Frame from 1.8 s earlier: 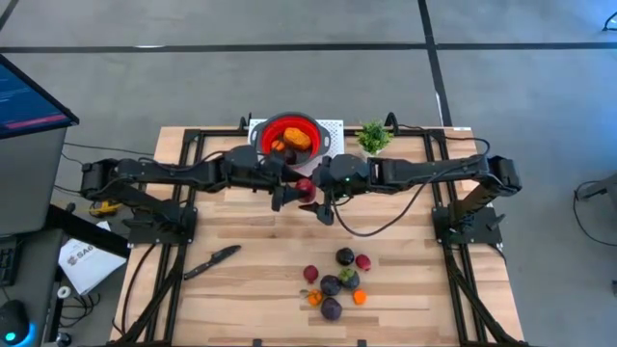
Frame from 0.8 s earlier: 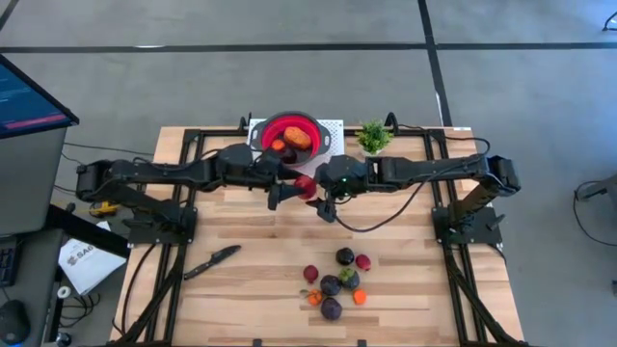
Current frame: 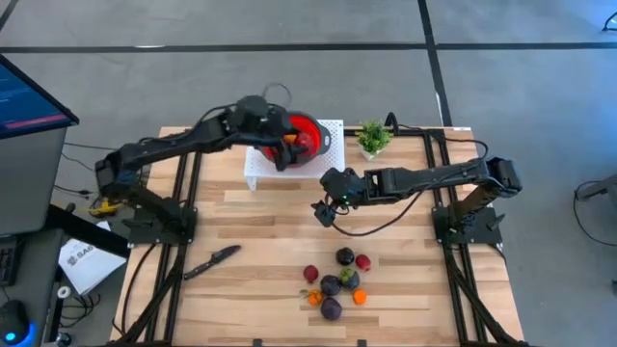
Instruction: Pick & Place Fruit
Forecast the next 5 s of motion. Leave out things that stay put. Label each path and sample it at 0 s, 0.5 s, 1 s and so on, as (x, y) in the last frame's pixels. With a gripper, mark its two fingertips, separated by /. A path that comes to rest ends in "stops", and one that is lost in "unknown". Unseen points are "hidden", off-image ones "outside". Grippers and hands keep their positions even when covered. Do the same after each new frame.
small pinkish-red fruit: (362, 262) (362, 262) (362, 262) (362, 262) (362, 262) (362, 262) hidden hidden (324, 198) (304, 172) (291, 168)
robot's left gripper: (304, 135)/(307, 150) (305, 135)/(308, 151) (303, 139)/(307, 157) (297, 134)/(302, 153) (271, 143)/(275, 158) (267, 152)/(271, 165) (268, 151)/(272, 164) (273, 152)/(274, 169) (297, 168)/(295, 194) (307, 156)/(310, 183) (308, 162)/(310, 180)
robot's right gripper: (311, 205)/(323, 190) (311, 210)/(322, 195) (309, 209)/(321, 194) (323, 208)/(334, 192) (357, 251)/(357, 230) (364, 276)/(372, 260) (356, 269)/(364, 256) (357, 256)/(362, 249) (311, 182)/(312, 182) (300, 165)/(297, 168) (295, 164)/(291, 168)

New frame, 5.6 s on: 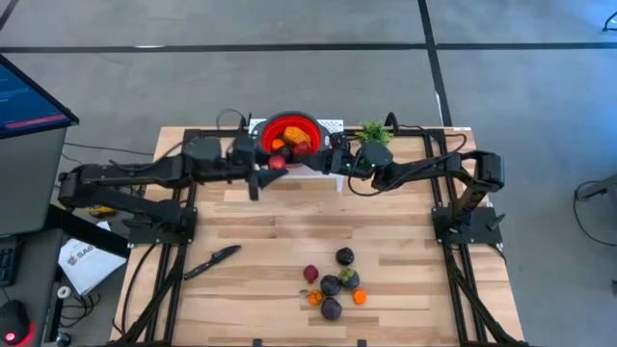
small pinkish-red fruit: (277, 163) hidden hidden hidden (278, 134) stops
black round fruit: (345, 256) (345, 256) (345, 256) (345, 256) (345, 256) (345, 256) (344, 256) (341, 254) (338, 251) (322, 208) (298, 140)
robot's left gripper: (285, 158)/(288, 169) (286, 136)/(292, 142) (284, 127)/(292, 133) (280, 130)/(292, 137) (272, 116)/(283, 126) (262, 114)/(269, 128) (264, 119)/(270, 131) (267, 128)/(272, 141) (265, 131)/(271, 144) (256, 131)/(261, 145) (252, 129)/(257, 143)
robot's right gripper: (297, 155)/(294, 156) (321, 151)/(321, 146) (333, 150)/(334, 145) (329, 151)/(330, 147) (328, 152)/(330, 148) (340, 205)/(345, 197) (342, 253)/(358, 241) (336, 263)/(352, 251) (338, 265)/(349, 256) (311, 215)/(319, 209) (288, 140)/(297, 133)

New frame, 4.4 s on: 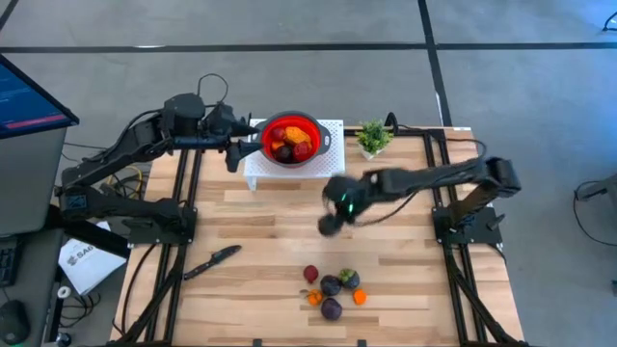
black round fruit: (328, 225) (298, 142) (301, 134) (305, 133) stops
robot's left gripper: (259, 132)/(264, 145) (252, 129)/(257, 143) (252, 130)/(257, 143) (252, 130)/(257, 143) (252, 129)/(257, 142) (252, 129)/(257, 143) (249, 144)/(253, 157) (246, 158)/(246, 173) (246, 158)/(247, 171) (247, 153)/(249, 167) (247, 153)/(250, 166)
robot's right gripper: (320, 232)/(330, 225) (291, 147)/(299, 141) (293, 137)/(303, 130) (297, 137)/(309, 128) (302, 127)/(315, 115) (313, 180)/(320, 160) (332, 266)/(343, 246) (347, 300)/(352, 280) (348, 295)/(350, 273) (343, 293)/(350, 272) (339, 280)/(345, 265)

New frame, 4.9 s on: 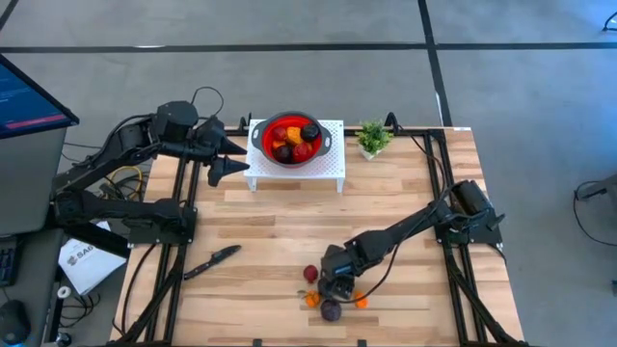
mangosteen with green cap: hidden (304, 180) (297, 161) (296, 155) (295, 155) (292, 147) (291, 135) stops
robot's left gripper: (247, 153)/(249, 166) (277, 162)/(272, 172) (292, 155)/(287, 168) (305, 149)/(301, 163) (306, 150)/(303, 159) (300, 140)/(301, 153) (299, 129)/(304, 144) (294, 125)/(300, 140) (292, 123)/(300, 140) (288, 118)/(297, 134) (269, 129)/(276, 145)
robot's right gripper: (341, 284)/(347, 269) (307, 212)/(316, 194) (290, 169)/(301, 150) (290, 163)/(301, 144) (290, 172)/(303, 149) (331, 187)/(350, 167) (333, 190)/(354, 174) (331, 189)/(352, 174) (330, 185)/(351, 170) (329, 185)/(350, 171) (327, 219)/(342, 204)

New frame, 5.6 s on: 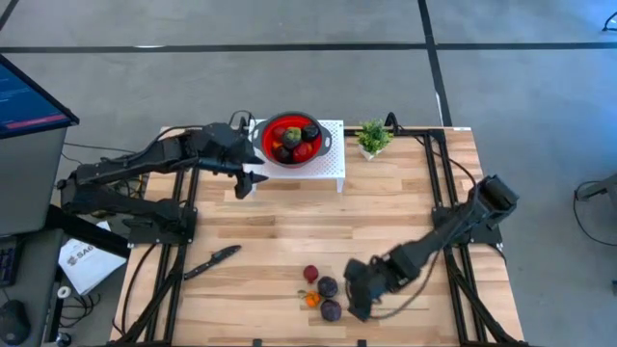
small orange fruit: hidden hidden hidden (300, 200) (305, 175) (313, 133) hidden hidden (313, 144) stops
robot's left gripper: (264, 164)/(267, 178) (262, 191)/(264, 204) (258, 198)/(259, 210) (257, 198)/(258, 210) (258, 197)/(259, 210) (258, 197)/(260, 209) (259, 196)/(261, 208) (260, 196)/(261, 208) (260, 195)/(261, 208) (261, 201)/(261, 213) (257, 216)/(254, 228)
robot's right gripper: (351, 305)/(359, 287) (357, 310)/(364, 292) (356, 301)/(362, 289) (311, 247)/(315, 241) (301, 153)/(307, 147) (308, 139)/(316, 133) (305, 143)/(315, 136) (303, 140)/(315, 131) (304, 223)/(311, 211) (304, 265)/(319, 259) (300, 271)/(317, 265)

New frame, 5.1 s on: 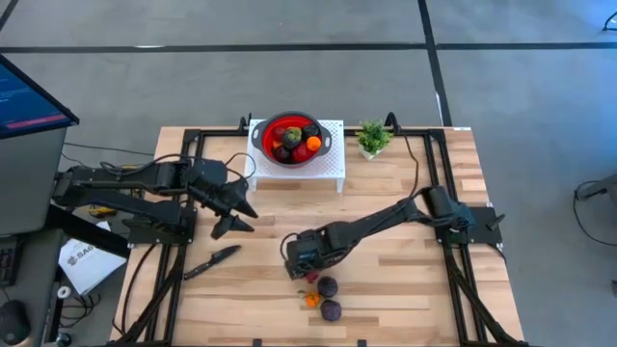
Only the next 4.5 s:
dark red fruit: (310, 274) (293, 258) (275, 237) (258, 194) (252, 170) (252, 164) (252, 164) (253, 166) (258, 174) (264, 182)
robot's left gripper: (257, 218)/(253, 230) (256, 219)/(253, 231) (261, 215)/(252, 231) (253, 186)/(250, 212) (255, 154)/(263, 180) (253, 151)/(262, 173) (254, 151)/(262, 171) (255, 157)/(261, 171) (258, 179)/(261, 193) (268, 177)/(270, 188)
robot's right gripper: (299, 274)/(315, 267) (299, 279)/(309, 273) (267, 241)/(273, 235) (248, 194)/(252, 192) (245, 171)/(250, 170) (245, 166)/(249, 165) (245, 165)/(250, 164) (245, 168)/(250, 166) (259, 192)/(268, 186) (307, 199)/(320, 189)

